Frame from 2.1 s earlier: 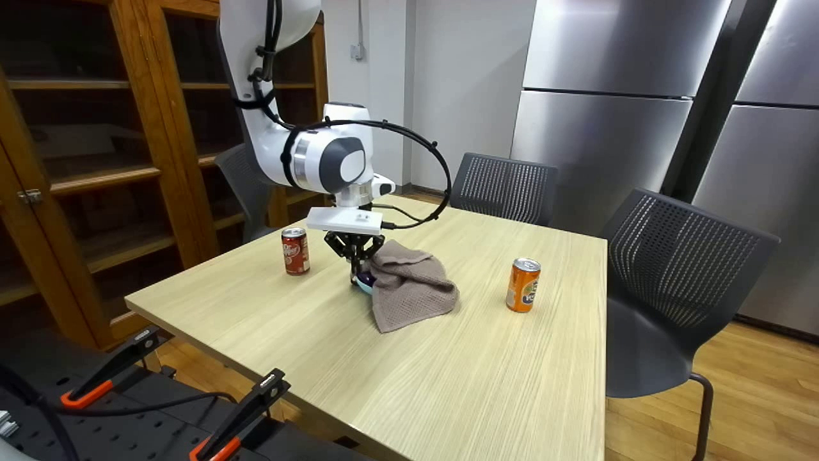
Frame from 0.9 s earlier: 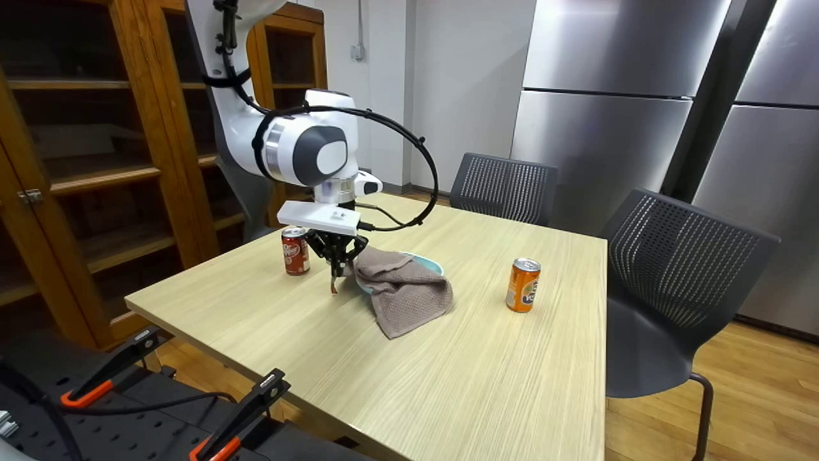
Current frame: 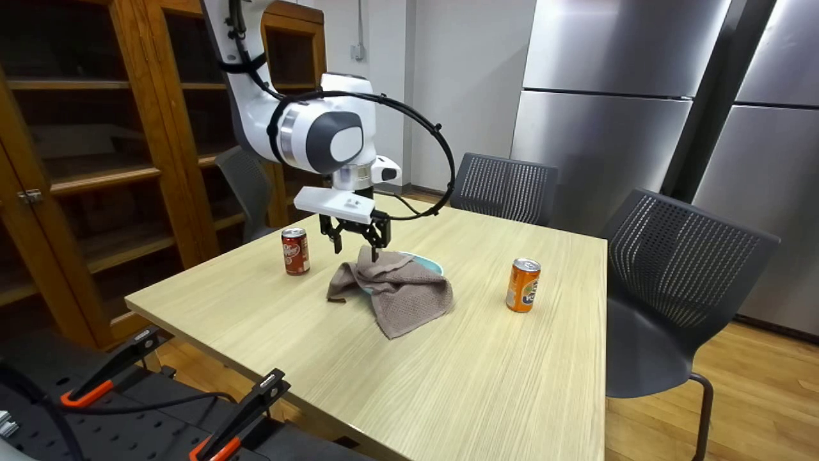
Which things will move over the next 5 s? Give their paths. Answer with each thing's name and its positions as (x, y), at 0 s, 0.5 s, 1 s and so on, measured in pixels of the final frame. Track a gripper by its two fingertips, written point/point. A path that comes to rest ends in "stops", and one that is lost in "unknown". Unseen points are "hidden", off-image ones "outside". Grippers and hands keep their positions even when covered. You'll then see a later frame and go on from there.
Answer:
gripper: (374, 259)/(340, 253) (405, 240)/(368, 232) (420, 237)/(385, 229) (423, 253)/(389, 243) (421, 262)/(387, 252) (420, 263)/(386, 253) (417, 262)/(383, 250) (413, 263)/(380, 250) stops

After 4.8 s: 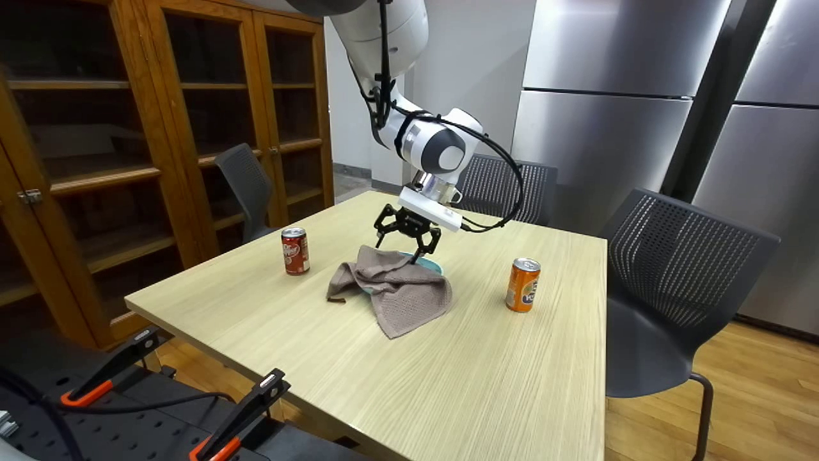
gripper: (411, 263)/(379, 250) (402, 264)/(385, 256) (395, 262)/(393, 261) (401, 255)/(400, 254) (418, 238)/(417, 238) (433, 229)/(431, 228) (442, 224)/(441, 223) (451, 229)/(450, 229) (454, 237)/(452, 237) (459, 240)/(446, 236) (469, 235)/(438, 225)

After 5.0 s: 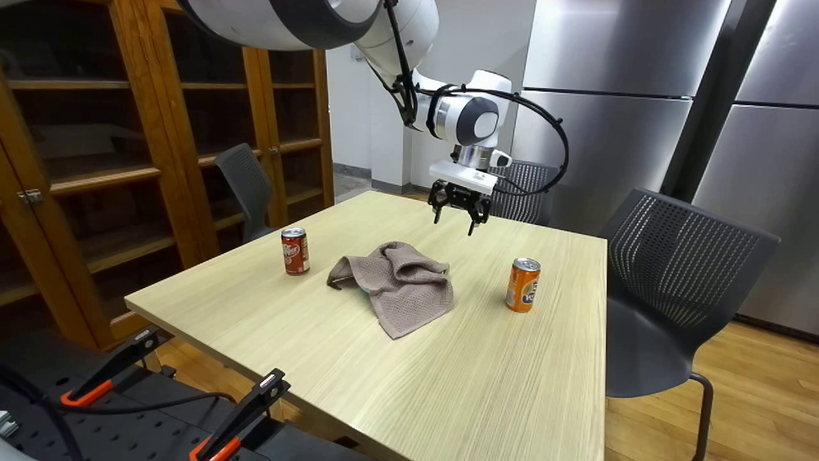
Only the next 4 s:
gripper: (469, 235)/(438, 225) (466, 231)/(433, 221) (461, 231)/(426, 221) (448, 237)/(412, 225) (425, 260)/(386, 247) (398, 280)/(358, 264) (389, 280)/(348, 264) stops

